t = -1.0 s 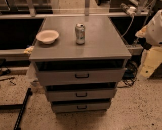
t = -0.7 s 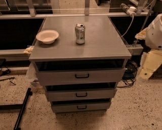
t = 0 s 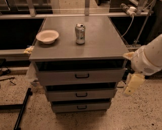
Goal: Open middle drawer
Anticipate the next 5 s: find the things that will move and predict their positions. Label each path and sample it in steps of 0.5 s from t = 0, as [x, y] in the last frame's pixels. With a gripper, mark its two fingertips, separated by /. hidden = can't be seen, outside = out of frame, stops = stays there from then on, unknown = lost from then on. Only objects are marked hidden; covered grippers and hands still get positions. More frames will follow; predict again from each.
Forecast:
robot gripper with yellow fingers: [124, 55]/[125, 95] [112, 65]/[113, 101] [107, 70]/[107, 105] [105, 75]/[106, 109] [103, 79]/[104, 112] [101, 82]/[102, 113] [99, 85]/[100, 113] [98, 85]/[99, 112] [97, 85]/[98, 110] [98, 85]/[98, 109] [98, 85]/[98, 108]

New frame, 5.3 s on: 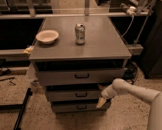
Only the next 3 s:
gray drawer with black handle: [81, 94] [81, 94] [81, 94] [81, 94] [81, 95] [81, 97] [81, 99]
robot gripper with yellow fingers: [98, 85]/[98, 107] [98, 86]/[98, 109] [98, 87]/[99, 111] [98, 87]/[99, 112] [98, 89]/[100, 113] [99, 91]/[100, 115] [99, 93]/[101, 117]

